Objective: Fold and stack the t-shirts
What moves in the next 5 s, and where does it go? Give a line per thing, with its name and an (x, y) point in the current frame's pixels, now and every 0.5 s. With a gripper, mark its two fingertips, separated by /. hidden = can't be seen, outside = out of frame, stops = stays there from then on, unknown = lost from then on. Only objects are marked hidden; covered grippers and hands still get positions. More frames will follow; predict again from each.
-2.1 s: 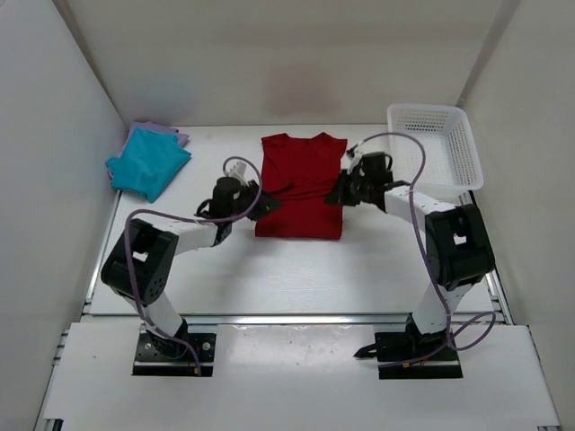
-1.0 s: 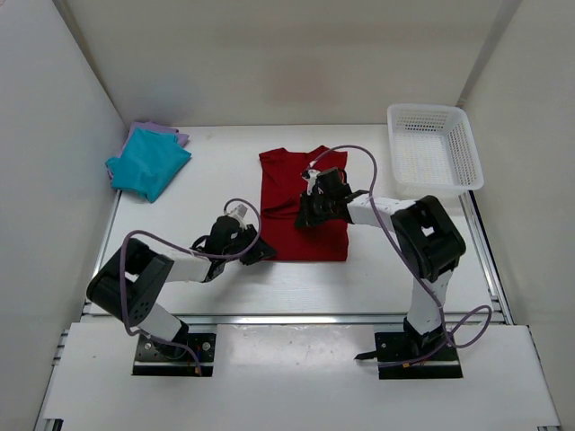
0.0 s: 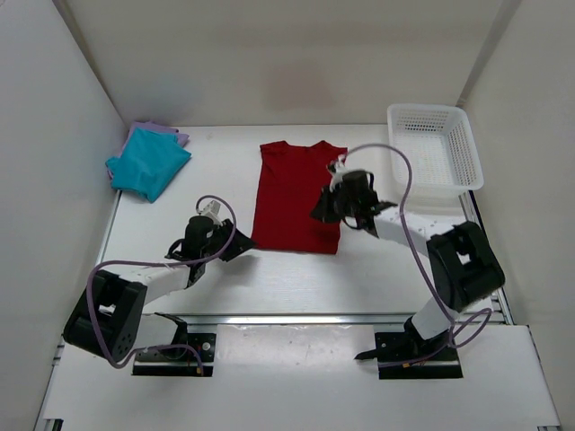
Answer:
red t-shirt: (299, 198) (299, 198) (299, 198) (299, 198) (299, 198) (299, 203) (298, 224) (300, 210) (301, 203) stops
robot's left gripper: (250, 246)/(256, 242) (247, 250)/(257, 245) (254, 248)/(254, 248) (245, 251)/(254, 245) (254, 244)/(255, 243) (253, 246)/(253, 246) (244, 268)/(244, 268) (254, 184)/(254, 184) (259, 178)/(261, 176) (277, 188)/(282, 185) (253, 226)/(259, 220)
robot's right gripper: (311, 214)/(311, 214) (332, 250)/(339, 251) (332, 250)/(332, 250) (327, 252)/(334, 253) (329, 250)/(331, 250) (331, 255)/(331, 255) (330, 287)/(330, 287) (340, 195)/(340, 195) (338, 174)/(339, 174) (328, 186)/(328, 186) (334, 219)/(335, 219)

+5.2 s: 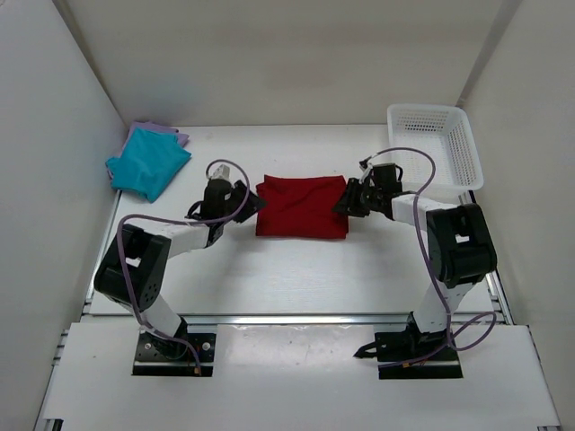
red t-shirt: (302, 207) (303, 207) (303, 207) (302, 205) (301, 205) (298, 205) (298, 205) (311, 204) (224, 165) (160, 147) (154, 157)
robot's left gripper: (257, 207)/(266, 201) (259, 187)/(270, 181) (265, 181)/(265, 181) (250, 186)/(259, 178) (274, 188)/(277, 186) (250, 214)/(259, 204) (245, 212)/(260, 200) (285, 198)/(286, 197) (244, 117)/(245, 116) (134, 196)/(132, 171) (180, 189)/(191, 167)
robot's right gripper: (333, 209)/(337, 210) (340, 179)/(346, 181) (342, 182)/(342, 182) (341, 179)/(342, 179) (334, 187)/(334, 187) (332, 205)/(333, 205) (328, 197)/(336, 199) (334, 200)/(340, 202) (341, 200)/(346, 203) (326, 210)/(332, 213) (306, 231)/(324, 231)

